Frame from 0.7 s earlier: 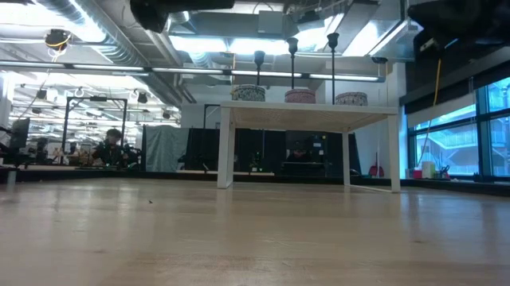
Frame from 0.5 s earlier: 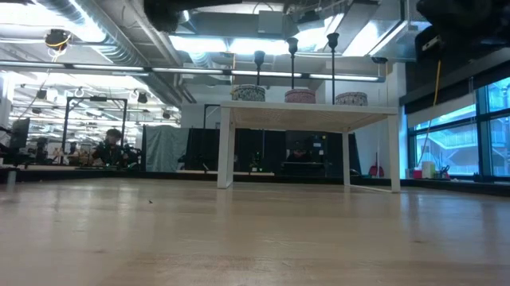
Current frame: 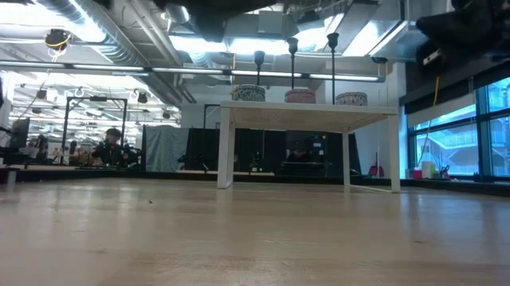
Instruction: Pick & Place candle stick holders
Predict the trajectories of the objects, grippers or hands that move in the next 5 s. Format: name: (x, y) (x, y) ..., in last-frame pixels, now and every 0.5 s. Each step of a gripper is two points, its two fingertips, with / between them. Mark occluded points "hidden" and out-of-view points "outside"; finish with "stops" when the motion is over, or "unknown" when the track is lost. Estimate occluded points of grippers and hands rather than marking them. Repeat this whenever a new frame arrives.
robot's left gripper: outside (257, 30)/(257, 30) (174, 71)/(174, 71) (155, 89)/(155, 89) (145, 83)/(144, 83) (135, 78)/(135, 78) (135, 92)/(135, 91) stops
robot's right gripper: (419, 21)/(419, 21) (419, 33)/(419, 34) (420, 37)/(420, 37) (420, 38)/(420, 38) (421, 43)/(421, 43) stops

